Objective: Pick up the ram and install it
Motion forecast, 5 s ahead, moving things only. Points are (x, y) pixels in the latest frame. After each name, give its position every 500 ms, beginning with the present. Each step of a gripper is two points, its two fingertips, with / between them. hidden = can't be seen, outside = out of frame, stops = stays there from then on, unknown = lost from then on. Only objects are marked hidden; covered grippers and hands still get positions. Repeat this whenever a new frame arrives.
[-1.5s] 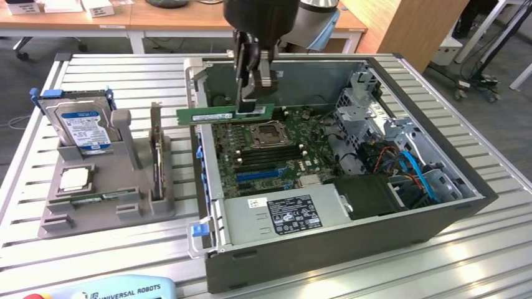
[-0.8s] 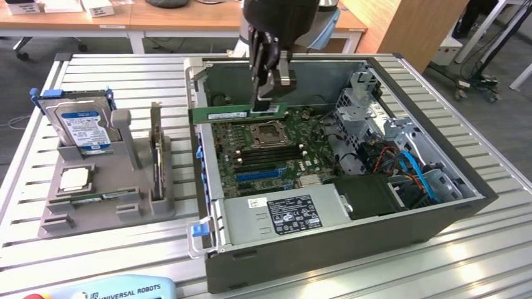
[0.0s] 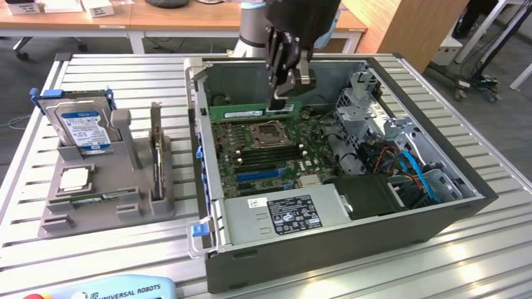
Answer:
green RAM stick: (255, 111) (265, 110) (274, 110) (279, 109) (284, 109) (287, 109) (285, 105) (281, 99) (278, 92) (275, 86) (274, 82)
gripper: (275, 106)/(276, 106) (285, 105)/(285, 106) (293, 104)/(293, 105) (300, 104)/(301, 104) (305, 103)/(305, 104) (305, 103)/(305, 103) (302, 98)/(303, 99) (299, 92)/(299, 93) (295, 85)/(296, 86) (292, 79)/(292, 80) (290, 76)/(291, 77)

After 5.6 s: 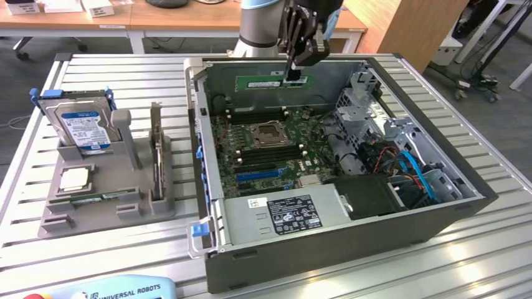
green RAM stick: (274, 83) (272, 87) (272, 91) (272, 94) (274, 94) (277, 94) (277, 95) (277, 95) (277, 96) (277, 98) (277, 101)
gripper: (290, 78)/(290, 79) (289, 82)/(289, 83) (288, 87)/(288, 87) (288, 89)/(288, 90) (290, 89)/(290, 90) (293, 89)/(293, 89) (293, 89)/(294, 89) (293, 89)/(294, 90) (293, 90)/(293, 91) (293, 93)/(293, 94) (293, 96)/(293, 97)

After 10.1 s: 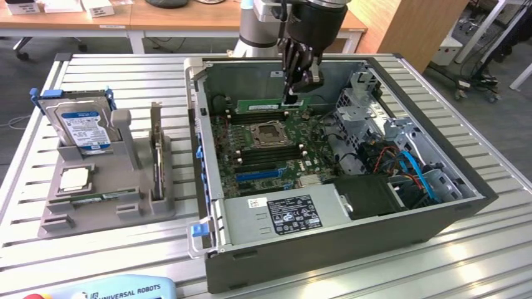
green RAM stick: (273, 105) (272, 105) (272, 106) (271, 108) (271, 110) (272, 110) (274, 111) (276, 111) (278, 112) stops
gripper: (288, 101)/(288, 102) (287, 102)/(287, 102) (287, 102)/(287, 102) (287, 104)/(287, 104) (286, 106)/(286, 107) (287, 107)/(287, 107) (288, 107)/(288, 107) (291, 107)/(291, 107) (294, 107)/(295, 107) stops

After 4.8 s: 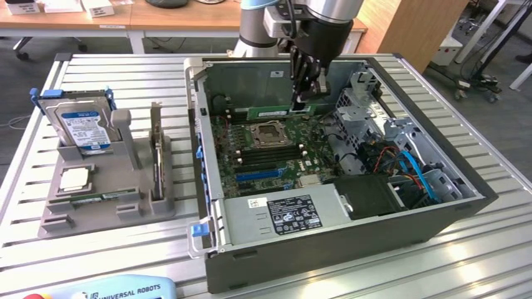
green RAM stick: (281, 112) (281, 113) (281, 114) (281, 116) (280, 119) (279, 122) (278, 125) (277, 127) (277, 129) stops
gripper: (296, 108)/(296, 108) (296, 108)/(296, 109) (296, 109)/(296, 110) (294, 113)/(295, 113) (294, 116)/(294, 116) (293, 119)/(293, 119) (292, 121)/(292, 122) (292, 123)/(292, 123) (291, 124)/(291, 125) stops

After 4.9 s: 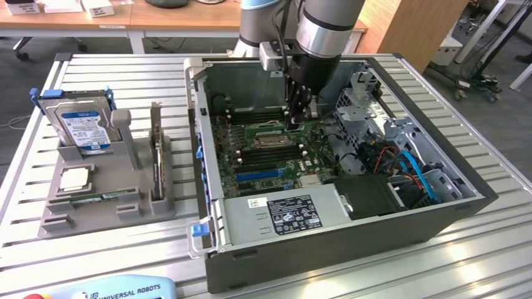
green RAM stick: (277, 131) (276, 133) (276, 134) (275, 136) (275, 138) (275, 139) (275, 140) (275, 141) (275, 142) stops
gripper: (290, 127)/(291, 128) (290, 129)/(290, 130) (289, 131)/(290, 131) (289, 133)/(289, 133) (289, 133)/(289, 134) (289, 135)/(290, 135) (290, 135)/(290, 136) (289, 138)/(289, 138) stops

